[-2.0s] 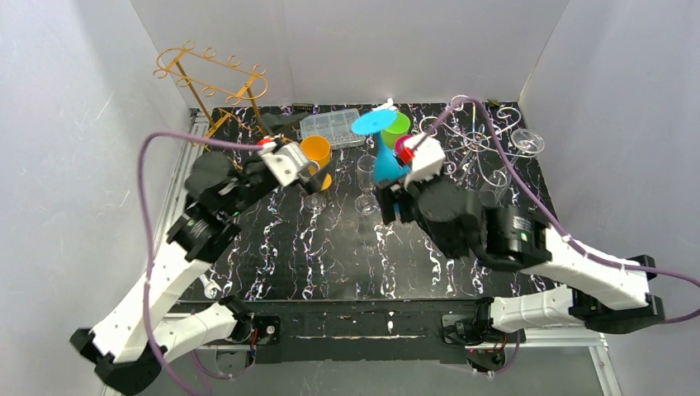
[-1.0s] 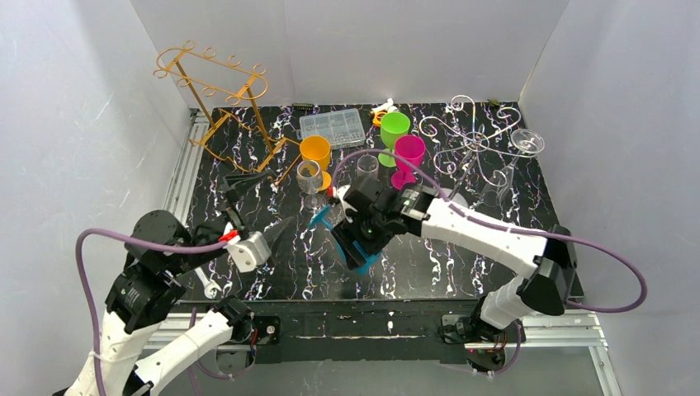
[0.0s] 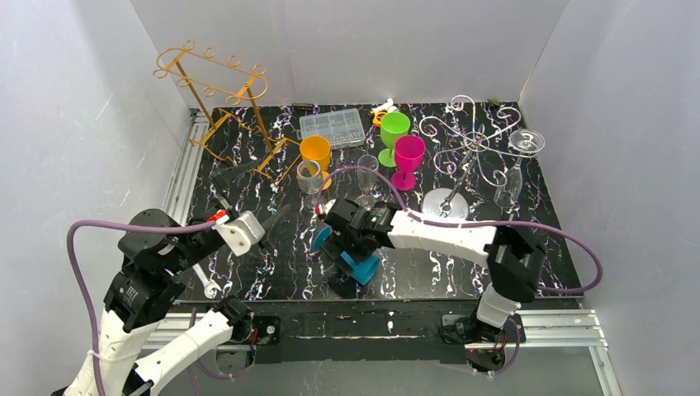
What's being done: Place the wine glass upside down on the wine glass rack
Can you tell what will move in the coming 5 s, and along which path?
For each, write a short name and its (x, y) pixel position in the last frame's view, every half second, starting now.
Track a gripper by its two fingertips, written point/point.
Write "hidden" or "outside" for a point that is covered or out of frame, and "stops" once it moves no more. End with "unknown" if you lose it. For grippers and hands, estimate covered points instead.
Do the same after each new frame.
blue wine glass: (350, 256) (361, 243) (369, 231) (377, 219) (382, 212) stops
clear champagne flute: (513, 172) (512, 172) (507, 172) (505, 172) (507, 172) (507, 172) (507, 172) (507, 172) (507, 172) (505, 172) (499, 167)
robot's left gripper: (265, 159)/(292, 200) (276, 158)/(300, 199) (285, 157)/(306, 199) (305, 152)/(323, 195) (321, 145)/(338, 188) (357, 126)/(370, 167) (408, 123)/(407, 158) (428, 131)/(424, 140) (436, 124)/(436, 124) (440, 112)/(440, 112) (432, 106)/(432, 106)
robot's right gripper: (345, 269)/(368, 247) (367, 138)/(401, 127) (445, 134)/(479, 133) (471, 131)/(503, 132) (471, 131)/(493, 132) (473, 132)/(479, 133) (471, 131)/(476, 131) (473, 133)/(478, 134) (474, 133)/(480, 133) (475, 129)/(480, 130) (468, 123)/(473, 123)

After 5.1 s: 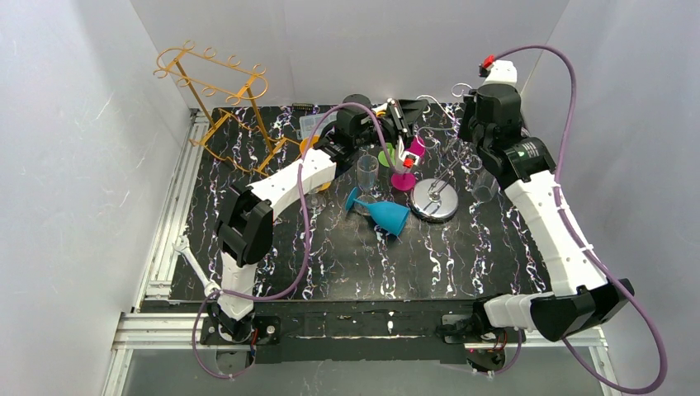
robot's left gripper: (429, 103)/(429, 103) (425, 96)/(423, 103) (390, 87)/(391, 115) (372, 85)/(388, 108) (376, 133)/(393, 145) (383, 148)/(397, 155) (387, 141)/(401, 146) (390, 134)/(405, 140) (390, 134)/(404, 141) (392, 142)/(402, 147) (389, 143)/(389, 143)

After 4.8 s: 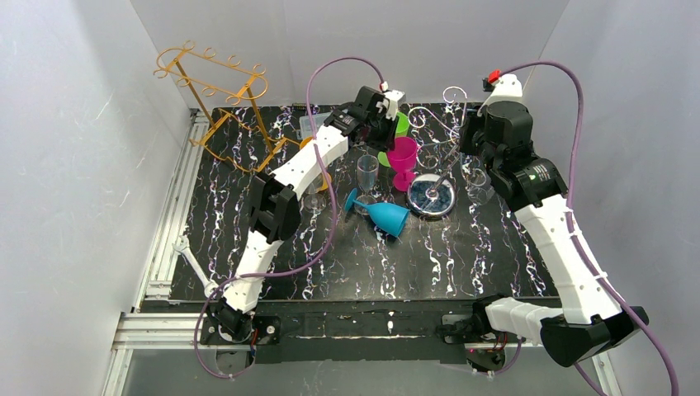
blue wine glass: (382, 212) (382, 212) (382, 212) (382, 212) (382, 212) (382, 212) (382, 212) (378, 214) (378, 214) (375, 214) (366, 227)
pink wine glass: (402, 162) (387, 148) (368, 145) (350, 147) (343, 149) stops
robot's left gripper: (394, 146)/(395, 146) (381, 129)/(381, 129) (356, 123)/(358, 125) (339, 115)/(361, 134) (335, 88)/(362, 109) (326, 91)/(354, 114) (273, 92)/(308, 112) (260, 116)/(295, 135) (261, 119)/(296, 139) (265, 120)/(299, 141) (271, 143)/(300, 167)
robot's right gripper: (462, 129)/(468, 130) (460, 129)/(466, 129) (455, 126)/(461, 126) (453, 123)/(458, 124) (443, 122)/(461, 122) (435, 106)/(467, 105) (350, 220)/(381, 193) (375, 228)/(402, 206) (381, 229)/(406, 209) (375, 235)/(397, 215) (369, 252)/(388, 235)

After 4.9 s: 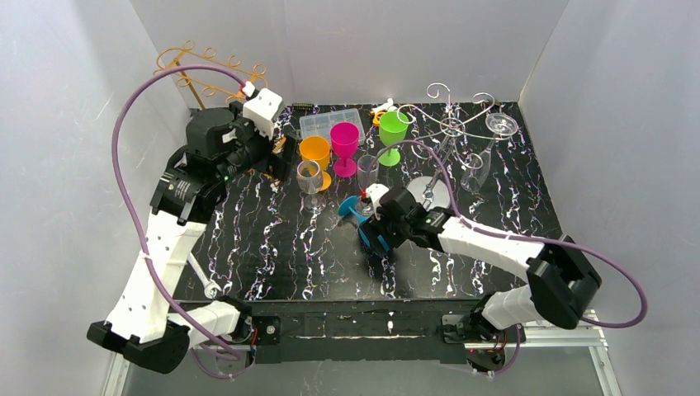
blue wine glass: (368, 224) (360, 237) (359, 255) (358, 261) (357, 267) (372, 260) (412, 236) (452, 212) (480, 200) (480, 196) (462, 185)
robot's left gripper: (267, 130)/(299, 154) (277, 195)/(300, 221) (290, 231)/(309, 252) (308, 229)/(322, 255) (305, 226)/(319, 254) (302, 227)/(317, 255) (300, 222)/(316, 250) (300, 221)/(316, 250) (303, 219)/(318, 249) stops
robot's right gripper: (372, 247)/(392, 230) (365, 253)/(385, 235) (365, 269)/(385, 253) (363, 286)/(385, 266) (359, 290)/(381, 268) (357, 285)/(376, 265) (379, 253)/(404, 236) (418, 224)/(449, 217) (457, 209)/(490, 212) (452, 209)/(487, 210) (435, 211)/(471, 209)

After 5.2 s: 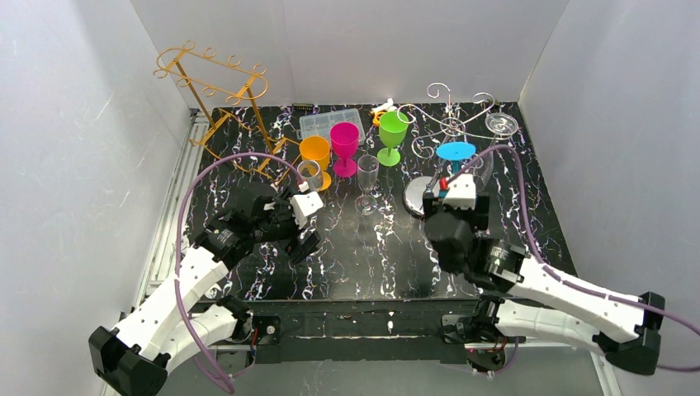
blue wine glass: (453, 178) (466, 178) (481, 179) (485, 174) (474, 170) (466, 172) (467, 177) (473, 181) (466, 174) (467, 182) (468, 185)
robot's right gripper: (440, 197)/(475, 198) (444, 190)/(478, 191) (456, 196)/(489, 200) (463, 189)/(494, 195) (447, 187)/(477, 189) (439, 188)/(468, 186) (442, 191)/(472, 186) (448, 196)/(478, 194) (446, 202)/(479, 204) (457, 194)/(493, 195) (453, 138)/(487, 139)

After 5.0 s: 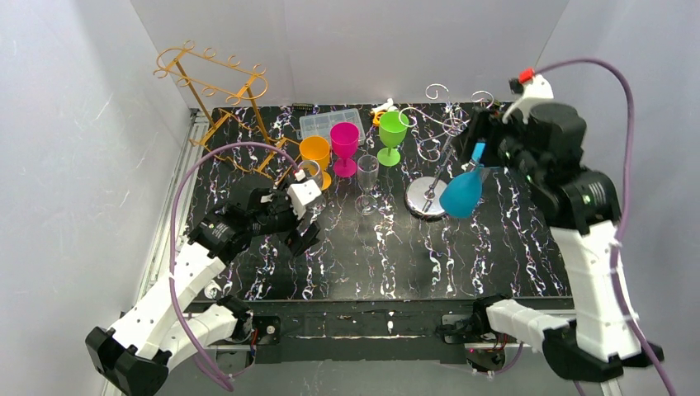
blue wine glass: (468, 185) (467, 183) (467, 183) (466, 181) (465, 180) (464, 180) (463, 185) (456, 177) (452, 169) (457, 163) (461, 161)
silver wire glass rack: (443, 151) (443, 151) (443, 151) (443, 151) (443, 151) (443, 151) (446, 150) (445, 145) (439, 139) (433, 135) (429, 135)
robot's left gripper: (305, 208)/(320, 239) (309, 198)/(325, 227) (321, 170)/(338, 201) (372, 117)/(378, 154) (405, 111)/(403, 132) (415, 113)/(413, 119) (424, 102)/(424, 102) (427, 92)/(427, 93) (416, 85)/(416, 86) (406, 87)/(403, 92) (394, 68)/(392, 92)
robot's right gripper: (453, 139)/(487, 139) (445, 127)/(466, 127) (448, 119)/(465, 119) (450, 120)/(459, 120) (452, 120)/(459, 120) (452, 120)/(458, 120) (455, 120)/(460, 119) (457, 116)/(462, 115) (447, 105)/(452, 105) (440, 102)/(445, 101) (432, 97)/(455, 91)

